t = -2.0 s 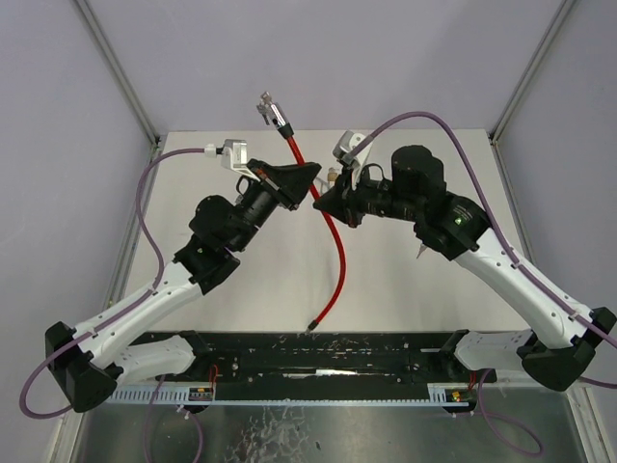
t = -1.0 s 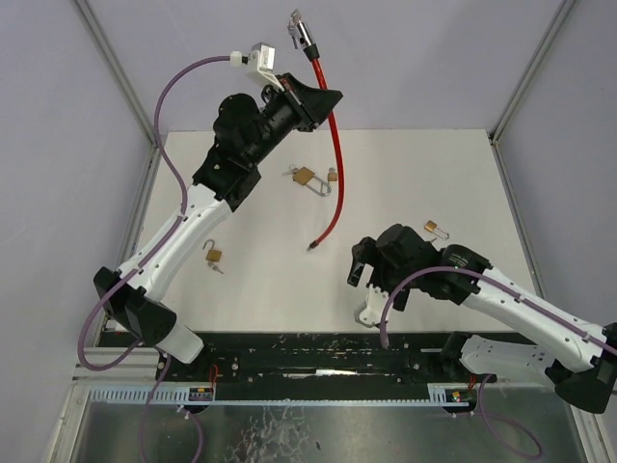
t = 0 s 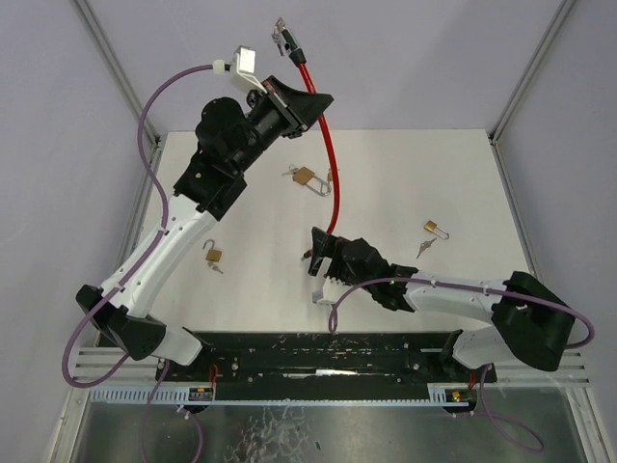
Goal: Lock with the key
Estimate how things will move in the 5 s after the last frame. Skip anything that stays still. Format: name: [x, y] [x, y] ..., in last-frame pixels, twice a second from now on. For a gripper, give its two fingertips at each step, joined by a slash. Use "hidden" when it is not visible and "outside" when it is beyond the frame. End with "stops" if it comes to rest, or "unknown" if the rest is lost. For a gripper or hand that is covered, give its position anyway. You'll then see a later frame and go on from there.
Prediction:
red cable lock: [321, 144] [326, 148] [320, 161] [318, 176] [317, 189] [301, 194] [296, 206] [293, 215] stops
silver keys of the cable lock: [278, 33] [286, 38] [292, 59] [302, 89] [312, 122] [306, 129] [310, 144] [314, 153] [319, 158] stops
robot's left gripper: [326, 95]/[327, 94] [330, 100]/[331, 99] [310, 98]/[313, 98] [308, 149]/[311, 150] [296, 164]/[298, 166] [271, 162]/[274, 164] [270, 173]/[273, 175] [270, 171]/[272, 173] [278, 177]/[280, 179] stops
robot's right gripper: [338, 238]/[314, 229] [321, 219]/[318, 217] [302, 220]/[300, 216] [340, 206]/[341, 200] [330, 198]/[332, 195] [317, 216]/[317, 213] [314, 228]/[313, 227] [303, 246]/[302, 245] [303, 244]/[302, 243] [305, 244]/[304, 243] [307, 240]/[306, 239]

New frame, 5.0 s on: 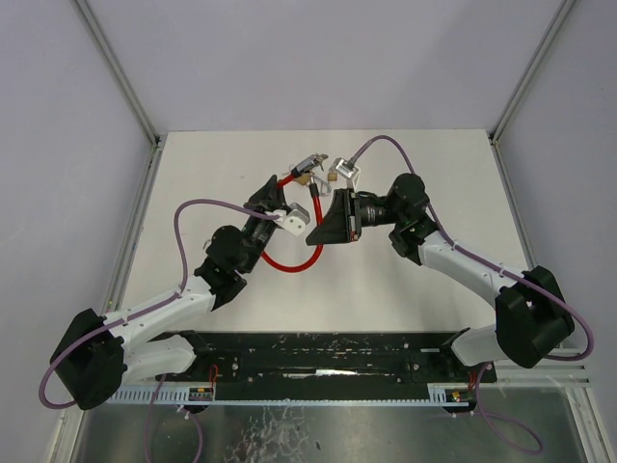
robot's left gripper: [280, 178]/[282, 179] [282, 180]/[285, 182] [284, 182]/[286, 184] [282, 186]/[284, 188] [281, 189]/[282, 191] [278, 188]/[280, 190] [279, 189]/[281, 191] [282, 192]/[283, 195] [285, 191]/[287, 193] [282, 190]/[283, 192] [281, 191]/[282, 193]
robot's right gripper: [307, 240]/[306, 239] [308, 242]/[307, 241] [307, 242]/[307, 242] [310, 240]/[310, 239] [309, 242]/[309, 241] [314, 239]/[314, 239] [320, 236]/[320, 236] [325, 235]/[325, 233] [332, 235]/[332, 233] [327, 240]/[327, 239] [324, 236]/[324, 236]

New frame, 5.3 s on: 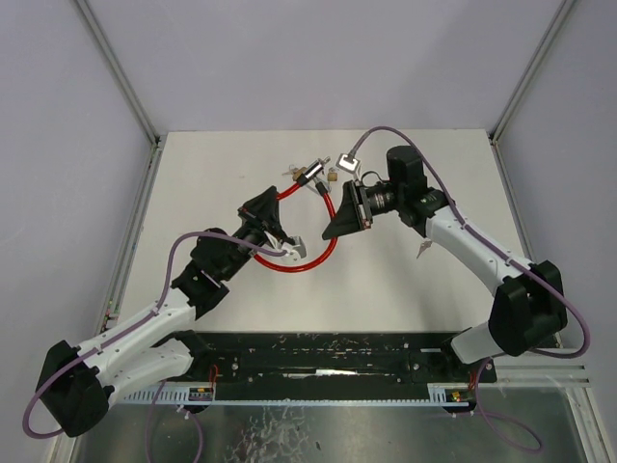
red cable lock: [296, 220] [302, 216] [309, 210] [304, 217] [296, 227] [318, 213] [324, 197] [335, 195] [334, 196] [335, 198] [342, 209]
silver keys of the cable lock: [326, 161] [323, 157] [323, 153] [328, 171] [334, 192] [345, 164] [297, 116] [305, 124] [292, 124] [284, 127] [318, 156]
robot's left gripper: [280, 191]/[281, 193] [287, 195]/[288, 197] [289, 195]/[290, 197] [281, 196]/[282, 198] [283, 197]/[284, 199] [294, 188]/[296, 190] [300, 174]/[302, 175] [320, 186]/[320, 186] [335, 180]/[333, 181] [336, 184]/[336, 185] [328, 186]/[330, 188]
robot's right gripper: [323, 236]/[323, 236] [335, 228]/[336, 226] [343, 225]/[344, 222] [330, 235]/[331, 235] [326, 237]/[327, 238] [345, 225]/[346, 222] [363, 211]/[365, 208] [371, 206]/[373, 202] [365, 211]/[367, 207] [367, 211]/[369, 207] [359, 217]/[360, 214]

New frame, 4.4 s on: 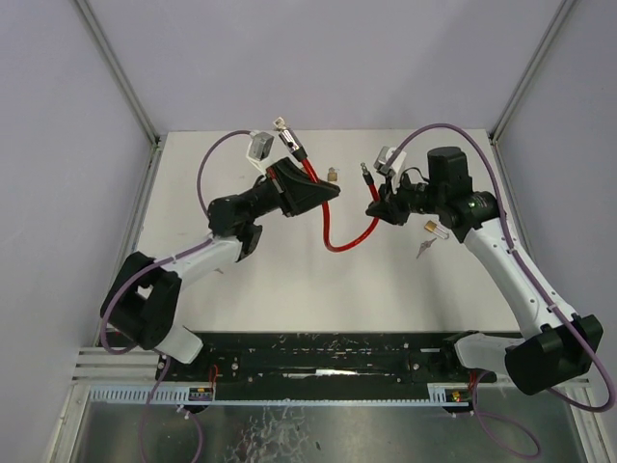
red cable lock: [334, 197] [342, 208] [337, 212] [331, 217] [326, 221] [328, 220] [330, 221] [325, 219] [320, 220] [323, 211] [328, 214]
silver keys of the cable lock: [280, 123] [317, 155] [327, 158] [336, 160] [346, 163] [349, 166] [353, 168] [353, 167] [354, 172] [362, 170] [364, 180]
robot's left gripper: [338, 185]/[337, 186] [330, 182]/[332, 184] [318, 188]/[320, 190] [315, 186]/[317, 188] [321, 190]/[324, 192] [324, 192]/[327, 194] [327, 196]/[329, 198] [319, 192]/[320, 194] [314, 181]/[315, 184] [313, 175]/[313, 178] [316, 173]/[317, 176]
robot's right gripper: [367, 211]/[368, 207] [362, 218]/[363, 214] [341, 235]/[342, 232] [344, 245]/[344, 243] [336, 252]/[336, 250] [337, 246]/[338, 243] [340, 244]/[340, 241] [340, 246]/[339, 244] [337, 254]/[336, 253] [344, 245]/[343, 244] [344, 236]/[344, 234]

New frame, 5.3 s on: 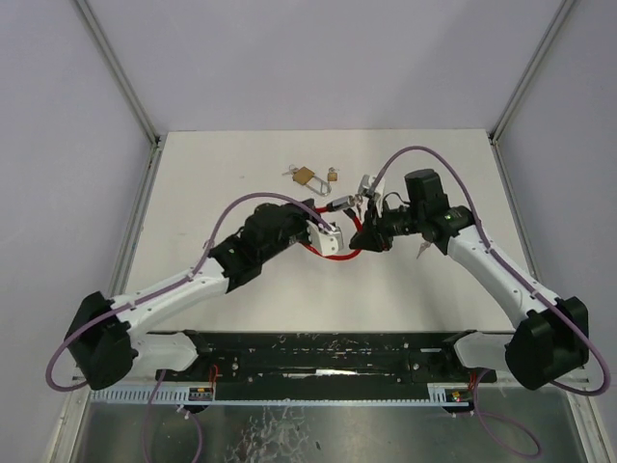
red cable lock: [335, 227] [333, 237] [334, 241] [334, 243] [334, 247] [335, 249] stops
silver keys of the cable lock: [359, 201] [363, 218] [366, 227] [366, 231] [368, 235] [375, 241] [378, 242] [379, 242] [380, 241] stops
robot's left gripper: [316, 204]/[317, 207] [319, 213]/[320, 215] [319, 218]/[320, 219] [317, 218]/[318, 220] [320, 222]/[321, 224] [322, 223]/[323, 225] [323, 223]/[323, 224] stops
robot's right gripper: [349, 244]/[350, 241] [351, 252]/[352, 249] [352, 257]/[353, 254] [353, 258]/[353, 255] [355, 262]/[357, 252] [367, 263]/[372, 241] [394, 272]/[400, 249] [389, 245]/[391, 229] [380, 240]/[382, 235] [378, 236]/[378, 235] [384, 236]/[384, 236]

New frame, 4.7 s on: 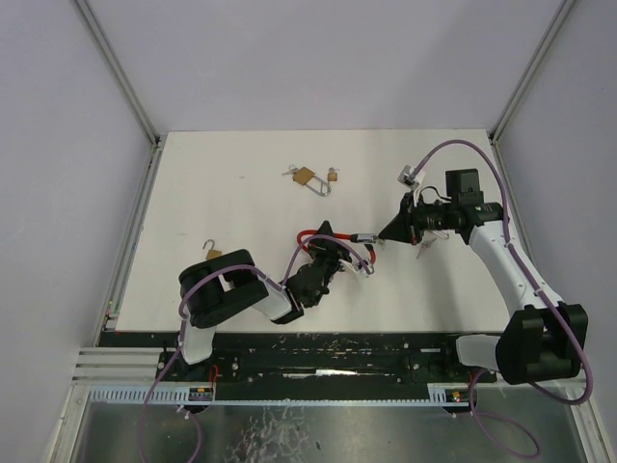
red cable lock: [338, 249] [340, 248] [340, 248] [339, 248] [339, 248] [340, 248] [340, 248] [343, 242] [337, 242] [320, 260] [329, 264]
silver keys of the cable lock: [381, 240] [387, 241] [388, 243] [385, 246] [385, 245] [385, 243] [386, 243] [391, 233] [390, 230] [387, 236] [386, 238]
robot's left gripper: [324, 223]/[325, 224] [328, 223]/[329, 225] [330, 225]/[330, 227] [329, 224]/[329, 225] [328, 224]/[329, 226] [328, 224]/[329, 226] [328, 225]/[328, 226] [334, 218]/[334, 220] [331, 210]/[331, 213] [312, 234]/[312, 237] [313, 245]/[315, 247]
robot's right gripper: [379, 235]/[379, 235] [385, 238]/[385, 238] [386, 244]/[386, 244] [392, 253]/[386, 240] [392, 255]/[389, 235] [385, 246]/[384, 237] [384, 241]/[384, 241] [395, 228]/[395, 228] [393, 217]/[393, 217] [393, 229]/[393, 229] [393, 235]/[393, 235]

